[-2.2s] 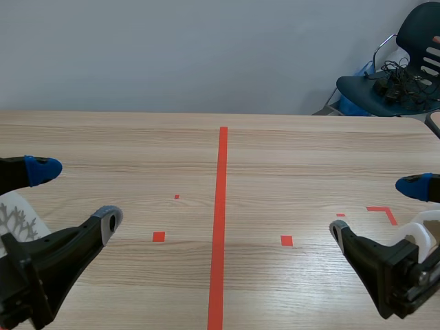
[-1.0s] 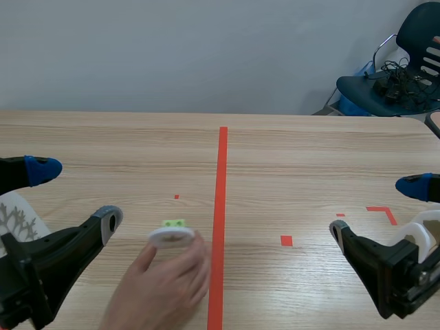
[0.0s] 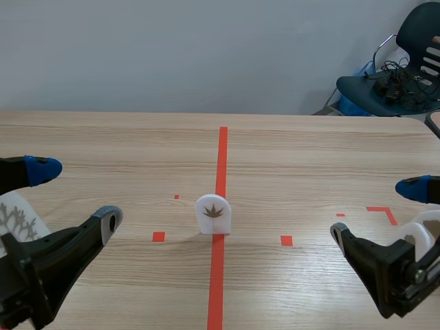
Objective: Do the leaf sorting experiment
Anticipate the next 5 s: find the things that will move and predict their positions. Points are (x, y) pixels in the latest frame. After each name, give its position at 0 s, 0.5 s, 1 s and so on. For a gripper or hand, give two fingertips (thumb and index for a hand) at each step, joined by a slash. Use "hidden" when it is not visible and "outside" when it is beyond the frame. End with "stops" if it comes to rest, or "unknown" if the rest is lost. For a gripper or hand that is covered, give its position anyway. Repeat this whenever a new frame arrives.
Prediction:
white arched card with maple leaf: (213, 214) (213, 214) (213, 214) (210, 217) (265, 209) (344, 225) (381, 246) (392, 251) stops
white square card with leaf sprig: hidden hidden hidden hidden hidden hidden hidden hidden (186, 206) (193, 210) (195, 211)
human hand: outside outside outside outside outside outside outside outside (167, 226)/(201, 218) (178, 229)/(214, 225) outside
robot's right gripper: (331, 219)/(394, 182) (275, 215)/(324, 186) (203, 228)/(247, 197) (202, 212)/(210, 207) (245, 178)/(249, 175) (353, 217)/(359, 215) (372, 238)/(378, 237) (369, 213)/(409, 208) (328, 129)/(396, 102) (324, 175)/(385, 143) (324, 176)/(385, 144)

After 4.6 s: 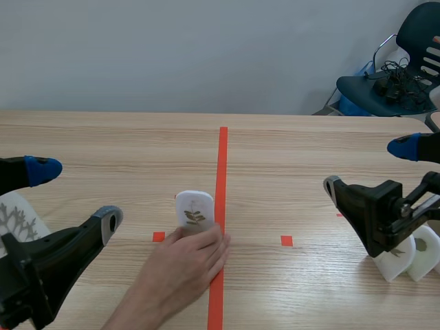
white square card with leaf sprig: (195, 211) (195, 211) (195, 211) (195, 211) (195, 211) (179, 209) (151, 217) (77, 256) (49, 256) (47, 255) hidden
robot's left gripper: (61, 170)/(113, 206) (61, 170)/(113, 206) (66, 185)/(117, 222) (135, 225)/(177, 252) (189, 197)/(219, 219) (199, 210)/(200, 211) (154, 219)/(155, 220) (82, 245)/(83, 245) (37, 240)/(39, 240) (35, 214)/(74, 215) (58, 123)/(116, 153)

